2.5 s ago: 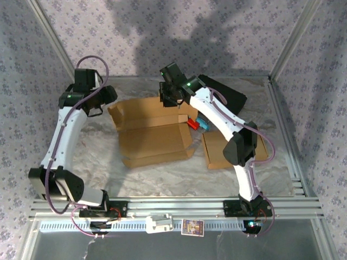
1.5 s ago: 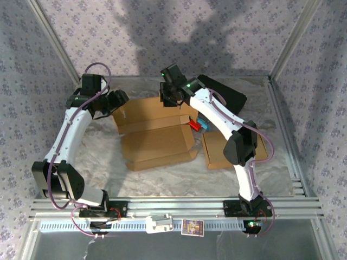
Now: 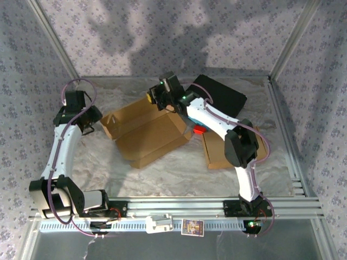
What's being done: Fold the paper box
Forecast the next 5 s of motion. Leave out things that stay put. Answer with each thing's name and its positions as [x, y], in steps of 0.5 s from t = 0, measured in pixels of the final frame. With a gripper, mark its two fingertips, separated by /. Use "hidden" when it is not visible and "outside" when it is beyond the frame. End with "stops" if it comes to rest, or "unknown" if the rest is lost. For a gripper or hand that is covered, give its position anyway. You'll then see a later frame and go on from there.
brown cardboard box with flaps: [149, 131] [150, 134] [153, 135] [155, 135] [155, 134] [155, 134] [155, 132] [156, 131] [156, 129] stops
robot's left gripper: [87, 121]/[96, 115] [89, 134]/[97, 129] [95, 137]/[104, 133] [103, 137]/[112, 134] [100, 138]/[109, 135] [104, 139]/[112, 137] [106, 136]/[114, 135] [112, 136]/[120, 135] [111, 138]/[121, 136] [115, 135]/[123, 134] [118, 133]/[126, 132]

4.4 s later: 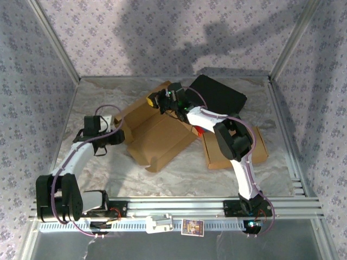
brown cardboard box with flaps: [156, 128] [157, 128] [158, 129] [158, 129] [156, 131] [151, 135] [147, 139] [145, 140] [147, 139] [148, 134] [151, 125]
robot's left gripper: [114, 137]/[123, 135] [117, 133]/[125, 132] [119, 132]/[125, 131] [120, 129]/[121, 129] [119, 130]/[120, 130] [105, 129]/[105, 129] [107, 132]/[108, 132] [110, 123]/[111, 123] [111, 124]/[112, 124] [113, 121]/[113, 121] [114, 110]/[114, 110]
robot's right gripper: [148, 99]/[148, 99] [147, 100]/[147, 100] [147, 100]/[147, 100] [148, 99]/[148, 99] [147, 99]/[147, 99] [152, 88]/[157, 97] [160, 88]/[165, 95] [161, 87]/[167, 92] [164, 97]/[171, 102] [159, 92]/[167, 98] [176, 100]/[180, 102]

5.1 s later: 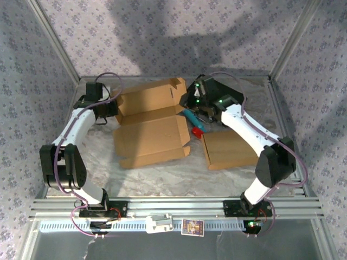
brown cardboard box with flaps: [152, 123] [155, 118] [157, 116] [157, 117] [159, 118] [165, 117] [170, 116] [173, 115] [177, 113] [176, 117] [175, 120]
robot's left gripper: [114, 110]/[115, 110] [121, 105]/[122, 105] [126, 103]/[126, 103] [127, 105]/[127, 105] [128, 106]/[128, 106] [129, 107]/[129, 107] [132, 105]/[132, 105] [135, 107]/[136, 107] stops
robot's right gripper: [182, 102]/[186, 104] [199, 85]/[204, 85] [185, 88]/[189, 85] [179, 89]/[183, 85] [175, 91]/[180, 86] [177, 85]/[184, 81] [188, 79]/[188, 79] [194, 78]/[195, 77] [192, 77]/[195, 76] [190, 78]/[194, 76] [193, 81]/[193, 80]

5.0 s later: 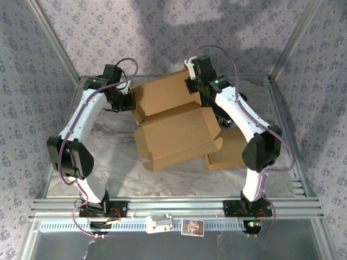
brown cardboard box with flaps: [175, 120] [176, 120] [175, 121] [173, 124] [172, 127] [167, 135] [162, 136] [162, 138] [162, 140] [156, 136] [145, 125]
robot's left gripper: [134, 108]/[134, 108] [135, 108]/[136, 108] [136, 107]/[136, 107] [136, 105]/[136, 105] [134, 109]/[137, 109] [130, 126]/[134, 125] [130, 124]/[135, 122] [132, 123]/[132, 123] [130, 127]/[133, 126] [127, 123]/[134, 120] [111, 128]/[117, 121]
robot's right gripper: [193, 81]/[193, 80] [194, 79]/[195, 79] [189, 81]/[198, 78] [197, 88]/[200, 87] [195, 91]/[195, 91] [188, 108]/[189, 108] [188, 111]/[188, 110] [187, 112]/[187, 112] [186, 115]/[187, 115] [186, 115]/[186, 116] [182, 117]/[182, 117]

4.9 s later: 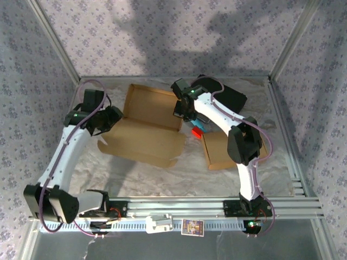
brown cardboard box with flaps: [146, 126] [143, 119] [142, 118] [138, 118] [134, 123] [134, 120] [144, 126] [147, 128] [149, 129] [150, 129] [152, 126]
robot's left gripper: [114, 122]/[119, 116] [114, 148]/[118, 138] [118, 141]/[118, 140] [108, 131]/[108, 131] [102, 128]/[102, 128] [108, 108]/[108, 108] [127, 100]/[127, 100] [138, 100]/[138, 100] [141, 102]/[141, 102] [143, 103]/[143, 103] [118, 93]/[131, 100]
robot's right gripper: [183, 117]/[183, 117] [179, 118]/[179, 118] [177, 119]/[178, 119] [168, 125]/[170, 127] [158, 127]/[169, 134] [167, 112]/[176, 116] [173, 97]/[181, 99] [179, 109]/[186, 101] [173, 105]/[177, 96] [175, 104]/[175, 103] [179, 104]/[179, 104]

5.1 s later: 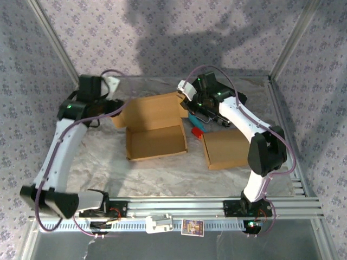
brown cardboard box with flaps: [153, 126] [154, 126] [154, 126] [153, 125] [150, 119] [147, 114] [145, 110] [146, 112] [148, 115] stops
robot's left gripper: [106, 99]/[120, 104] [99, 118]/[108, 118] [105, 116]/[114, 116] [116, 117]/[119, 117] [116, 112]/[116, 112] [112, 102]/[112, 102] [116, 105]/[116, 105] [118, 110]/[118, 110] [122, 111]/[122, 111] stops
robot's right gripper: [181, 104]/[181, 103] [182, 103]/[183, 103] [182, 104]/[182, 104] [182, 105]/[182, 104] [174, 98]/[175, 98] [167, 91]/[167, 91] [167, 91]/[168, 91] [167, 96]/[170, 95] [166, 102]/[178, 104] [170, 106]/[181, 112] [160, 92]/[167, 106]

